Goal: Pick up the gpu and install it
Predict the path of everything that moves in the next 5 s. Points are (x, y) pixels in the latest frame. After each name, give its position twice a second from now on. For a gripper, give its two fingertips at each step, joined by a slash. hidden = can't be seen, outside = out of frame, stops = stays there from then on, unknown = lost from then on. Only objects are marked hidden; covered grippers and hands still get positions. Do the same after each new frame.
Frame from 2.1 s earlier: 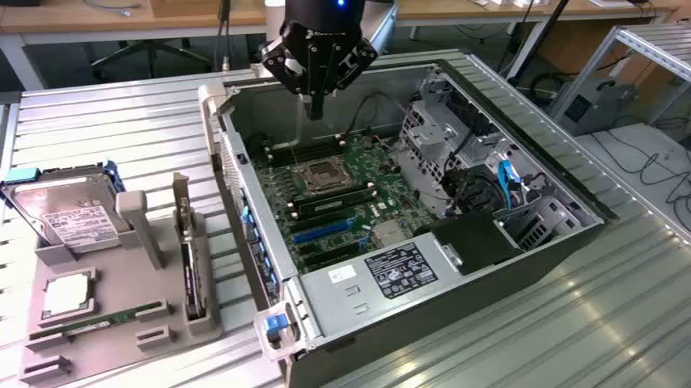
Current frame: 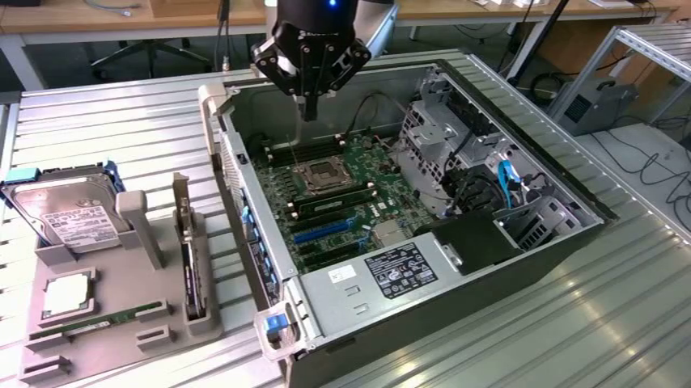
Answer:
gripper: (309, 116)/(308, 116) (308, 116)/(307, 116) (307, 116)/(306, 116) (305, 116)/(305, 116) (304, 117)/(303, 117) (302, 117)/(301, 117) (300, 117)/(300, 117) (298, 118)/(297, 118) (295, 118)/(294, 118) stops

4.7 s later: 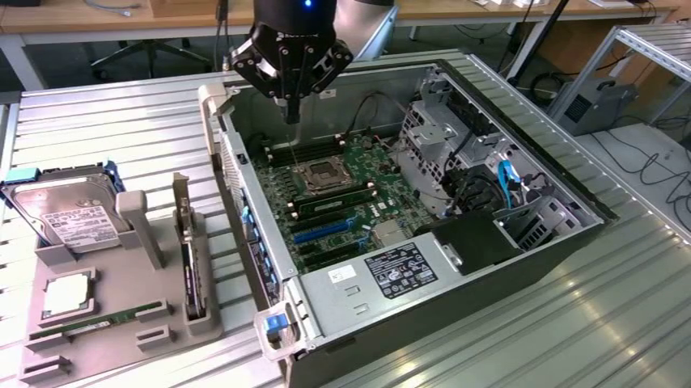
gripper: (292, 119)/(292, 119) (290, 119)/(290, 119) (288, 119)/(288, 119) (285, 120)/(285, 120) (282, 120)/(282, 120) (279, 121)/(279, 121) (274, 122)/(274, 122) (272, 122)/(271, 122) (269, 123)/(269, 123) stops

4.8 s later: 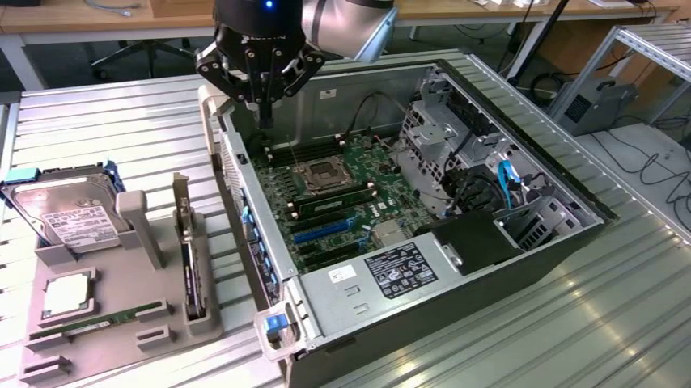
gripper: (266, 123)/(265, 123) (263, 124)/(262, 124) (260, 124)/(260, 124) (257, 125)/(256, 125) (254, 125)/(254, 125) (252, 125)/(252, 125) (249, 126)/(249, 126) (247, 126)/(247, 126) (245, 127)/(244, 127) (242, 127)/(241, 127) (239, 128)/(238, 128)

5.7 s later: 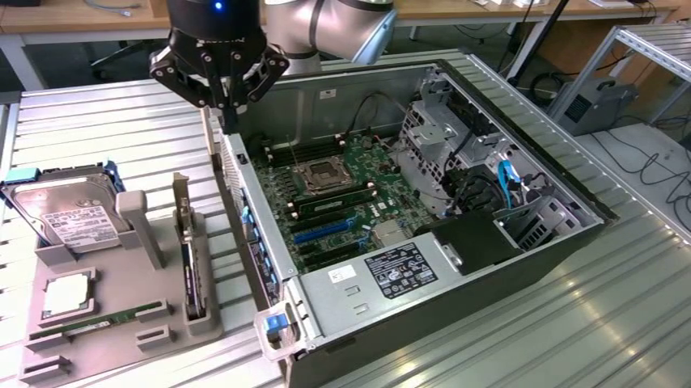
gripper: (233, 129)/(233, 129) (230, 129)/(229, 129) (227, 130)/(227, 130) (225, 130)/(224, 130) (221, 131)/(220, 131) (217, 132)/(216, 132) (213, 132)/(212, 132) (211, 133)/(210, 133) (209, 133)/(208, 133) stops

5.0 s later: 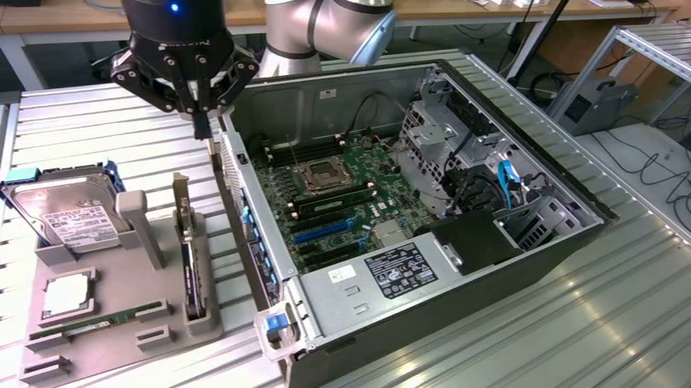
gripper: (205, 134)/(204, 134) (201, 134)/(201, 134) (198, 135)/(198, 135) (195, 135)/(195, 135) (192, 136)/(191, 136) (189, 136)/(189, 137) (186, 137)/(185, 137) (181, 138)/(180, 138) (175, 139)/(174, 139) stops

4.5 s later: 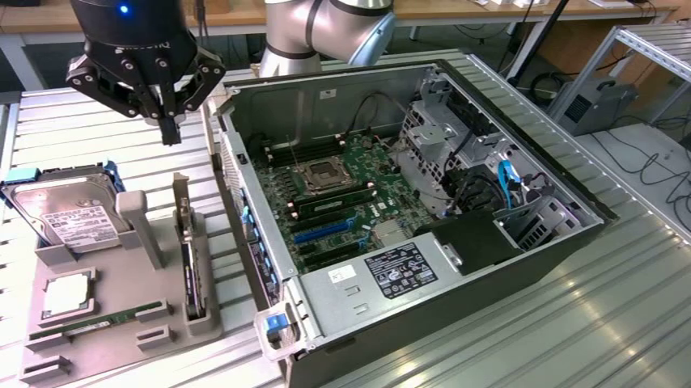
gripper: (174, 139)/(173, 139) (174, 141)/(174, 141) (175, 144)/(175, 144) (176, 147)/(175, 147) (176, 149)/(176, 149) (177, 152)/(177, 152) (178, 155)/(177, 155) (178, 157)/(178, 157) (179, 159)/(178, 159) stops

